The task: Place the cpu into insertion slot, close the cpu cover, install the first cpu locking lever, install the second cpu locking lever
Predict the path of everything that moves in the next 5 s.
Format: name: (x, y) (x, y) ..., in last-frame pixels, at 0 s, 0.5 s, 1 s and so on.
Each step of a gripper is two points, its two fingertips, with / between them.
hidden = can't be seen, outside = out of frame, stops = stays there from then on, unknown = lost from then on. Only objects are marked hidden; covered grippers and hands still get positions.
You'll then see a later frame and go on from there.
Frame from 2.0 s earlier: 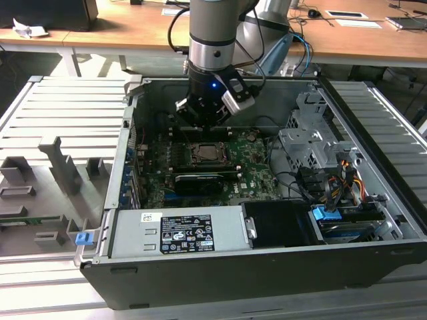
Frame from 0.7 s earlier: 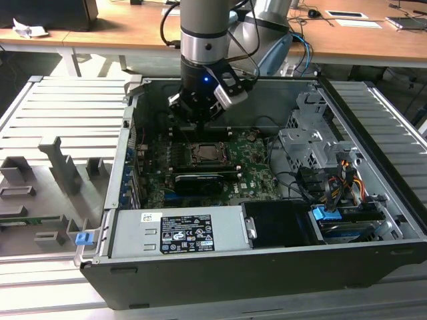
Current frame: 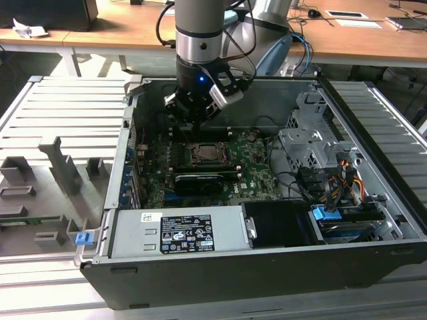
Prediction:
gripper: (195, 137)/(195, 137) (192, 137)/(191, 137) (191, 137)/(191, 137) (190, 137)/(189, 137) (183, 137)/(183, 137) (182, 136)/(181, 136) (181, 134)/(181, 134) (178, 134)/(178, 134) (175, 135)/(175, 135) stops

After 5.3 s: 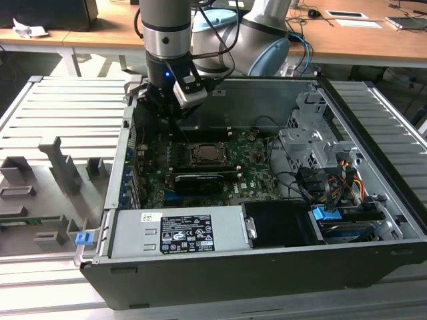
metal cpu locking lever: (184, 135) (184, 135) (184, 135) (184, 135) (184, 135) (184, 135) (184, 135) (185, 134) (186, 134) (191, 133) (195, 133)
gripper: (172, 134)/(172, 134) (172, 135)/(171, 135) (172, 136)/(172, 136) (172, 135)/(172, 135) (172, 134)/(171, 134) (171, 133)/(171, 133) (171, 132)/(171, 132) (172, 131)/(171, 131) (173, 130)/(173, 130) (179, 130)/(179, 130) (187, 130)/(187, 130)

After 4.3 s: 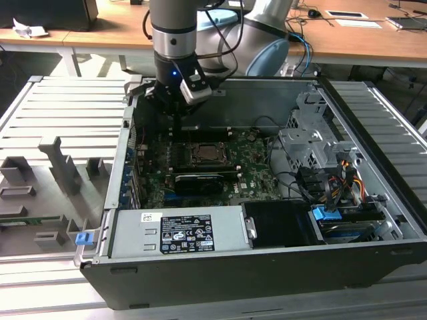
metal cpu locking lever: (189, 133) (194, 133) (199, 134) (205, 137) stops
gripper: (176, 130)/(176, 130) (185, 130)/(184, 130) (191, 130)/(191, 130) (198, 131)/(197, 131) (197, 127)/(197, 127) (197, 128)/(197, 128) (199, 131)/(199, 131) (201, 132)/(201, 132) (202, 133)/(202, 133) (206, 134)/(206, 134) (210, 135)/(210, 135)

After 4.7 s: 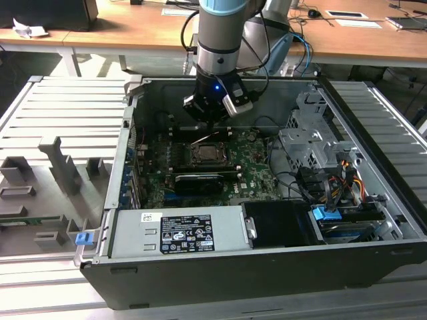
gripper: (208, 134)/(208, 134) (211, 135)/(211, 135) (212, 137)/(212, 137) (212, 140)/(212, 140) (213, 143)/(213, 143) (213, 140)/(213, 140) (210, 137)/(210, 137) stops

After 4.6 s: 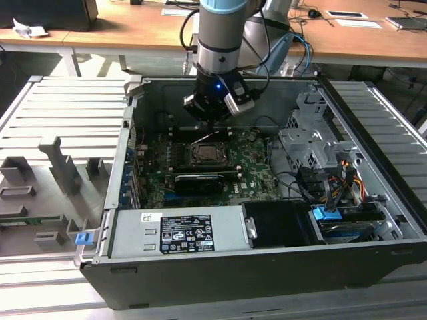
gripper: (209, 133)/(209, 133) (210, 134)/(209, 134) (211, 136)/(211, 136) (212, 138)/(212, 138) (212, 140)/(212, 140) stops

